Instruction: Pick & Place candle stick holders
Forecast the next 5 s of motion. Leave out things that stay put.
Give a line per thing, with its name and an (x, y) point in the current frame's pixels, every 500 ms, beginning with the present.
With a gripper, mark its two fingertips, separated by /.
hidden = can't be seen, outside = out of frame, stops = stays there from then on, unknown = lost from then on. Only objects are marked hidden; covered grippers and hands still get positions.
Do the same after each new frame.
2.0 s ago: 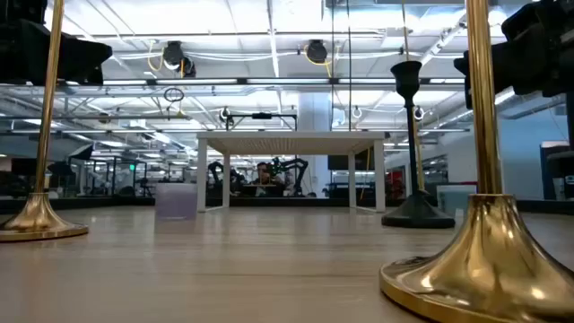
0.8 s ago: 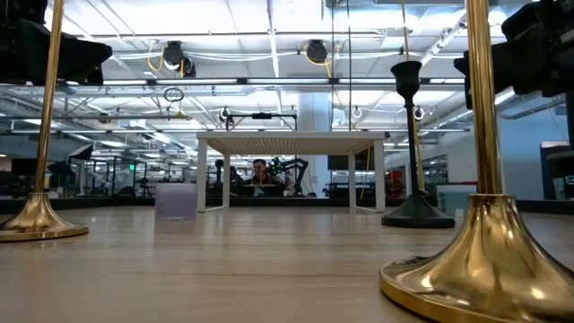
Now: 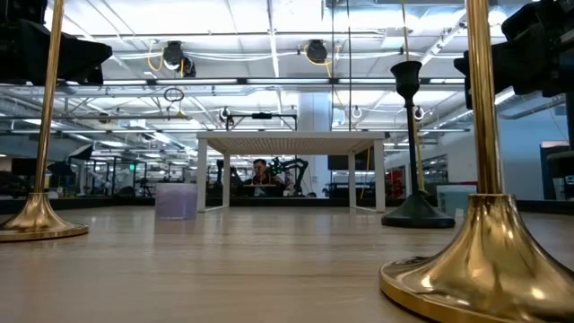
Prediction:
robot's left gripper: (109, 51)/(105, 50) (109, 51)/(105, 49) (109, 51)/(105, 49) (109, 51)/(105, 49) (109, 51)/(105, 49) (109, 51)/(105, 50) (110, 48)/(106, 47) (115, 42)/(111, 39) (121, 44)/(115, 40) (136, 65)/(125, 56) (136, 66)/(126, 57)
robot's right gripper: (465, 78)/(457, 84) (465, 78)/(457, 84) (465, 78)/(457, 84) (465, 78)/(457, 84) (465, 78)/(457, 84) (465, 78)/(457, 84) (463, 69)/(456, 75) (458, 32)/(449, 41) (456, 68)/(437, 88) (441, 97)/(423, 112) (410, 109)/(394, 121)

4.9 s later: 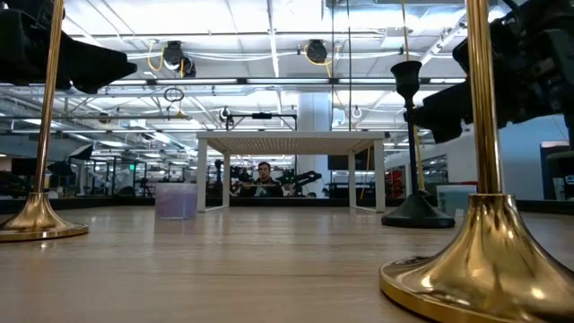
black candlestick holder: (413, 147) (400, 121) (386, 95) (373, 94) (358, 98) (344, 103) (339, 104) (334, 105) stops
robot's left gripper: (136, 66)/(126, 58) (137, 66)/(128, 57) (137, 65)/(130, 56) (137, 64)/(129, 55) (137, 66)/(129, 57) (137, 65)/(129, 55) (137, 62)/(129, 50) (134, 71)/(118, 61) (105, 61)/(61, 38) (92, 47)/(27, 15) (89, 61)/(23, 40)
robot's right gripper: (419, 104)/(402, 117) (400, 128)/(389, 134) (383, 105)/(382, 106) (317, 31)/(317, 32) (334, 80)/(334, 81) (338, 95)/(339, 96) (332, 104)/(333, 104) (328, 101)/(333, 105) (336, 84)/(342, 91) (333, 67)/(337, 76) (330, 61)/(333, 71)

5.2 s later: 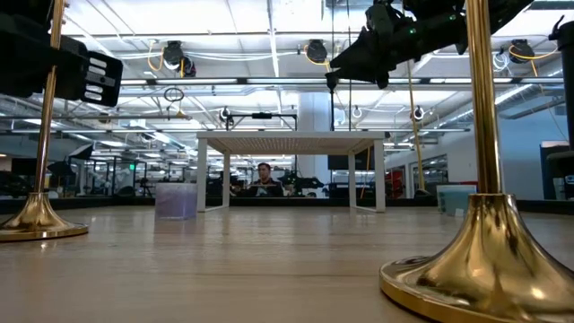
gold candlestick holder: (47, 113) (126, 48) (220, 21) (239, 47) (241, 90) stops
gold candlestick holder: (485, 126) (485, 126) (485, 126) (485, 126) (485, 126) (485, 126) (485, 126) (485, 126) (485, 126) (485, 126) (420, 72)
robot's left gripper: (81, 63)/(55, 55) outside outside (249, 43)/(250, 42) (248, 86)/(248, 86) (245, 93)/(248, 90) (238, 92)/(244, 88) (218, 58)/(220, 52) (214, 54)/(217, 45) (211, 67)/(212, 57) (216, 59)/(215, 46)
robot's right gripper: (331, 64)/(334, 74) (332, 67)/(335, 76) (332, 67)/(335, 76) (331, 67)/(335, 76) (331, 67)/(335, 76) (331, 66)/(334, 75) (359, 36)/(343, 55) outside/(395, 9) outside outside outside

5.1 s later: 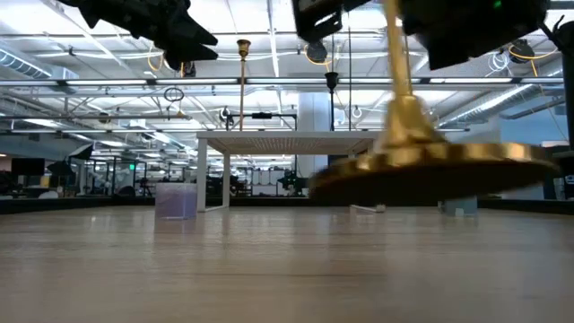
gold candlestick holder: (398, 54) (256, 21) (284, 54) (291, 81) (291, 87) stops
robot's left gripper: (217, 56)/(216, 43) (216, 39)/(212, 21) (206, 22)/(201, 3) (206, 23)/(201, 4) (206, 24)/(201, 5) (188, 49)/(181, 29) (176, 107)/(166, 89) (151, 163)/(139, 153) (156, 192)/(147, 187) (181, 198)/(169, 197) (192, 207)/(177, 211)
robot's right gripper: outside outside (291, 38)/(291, 38) (289, 73)/(290, 73) (289, 78)/(294, 79) (283, 82)/(292, 84) (267, 79)/(276, 80) (263, 80)/(270, 81) (256, 75)/(263, 78) (255, 75)/(261, 79) (260, 87)/(266, 89)

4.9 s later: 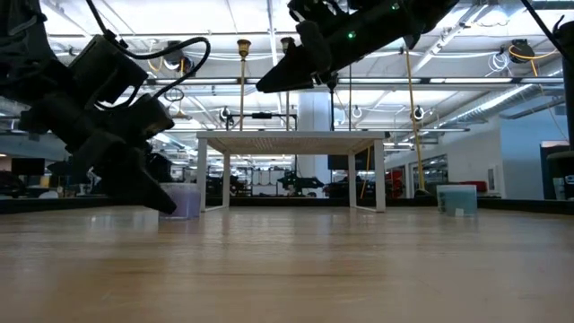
purple candle in clear cup: (179, 201) (179, 201) (183, 196) (209, 161) (235, 108) (199, 108) (122, 155) (45, 201) (63, 205) (83, 205) (67, 205)
robot's left gripper: (190, 206)/(174, 209) (200, 204)/(189, 208) (199, 205)/(190, 207) (225, 168)/(219, 162) (259, 94)/(260, 81) (247, 105)/(255, 100) (247, 113)/(250, 109) (202, 101)/(175, 82) (166, 114)/(122, 91) (162, 151)/(123, 118) (119, 211)/(57, 180)
robot's right gripper: (260, 87)/(266, 90) (259, 84)/(266, 89) (259, 84)/(266, 89) (259, 84)/(266, 89) (286, 63)/(291, 73) (292, 54)/(297, 67) (299, 72)/(303, 85) (323, 80)/(321, 98) (336, 64)/(328, 86) (333, 68)/(326, 84) (329, 69)/(321, 76)

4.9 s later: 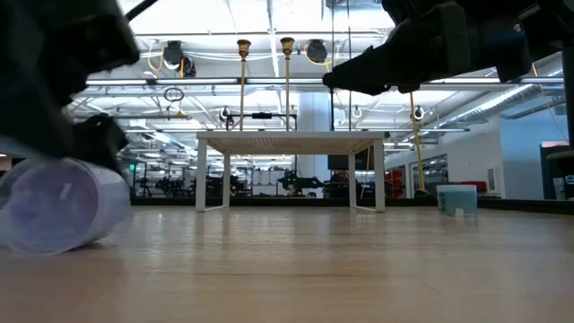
purple candle in clear cup: (65, 206) (75, 196) (147, 192) (188, 195) (197, 197) (208, 186) (216, 205) stops
robot's left gripper: (131, 194)/(71, 154) (96, 225)/(55, 204) (154, 221)/(146, 187) (197, 217)/(197, 189) (210, 221)/(206, 197) (220, 173)/(217, 148) (239, 148)/(239, 112) (225, 140)/(213, 115) (209, 137)/(182, 133) (211, 153)/(189, 145) (213, 189)/(198, 188)
robot's right gripper: (332, 73)/(323, 81) (322, 59)/(315, 64) (325, 41)/(314, 50) (341, 61)/(317, 67) (334, 61)/(308, 68) (330, 61)/(304, 68) (277, 111)/(263, 106) (277, 116)/(264, 112) (277, 117)/(264, 113) (276, 112)/(263, 111) (276, 112)/(263, 111)

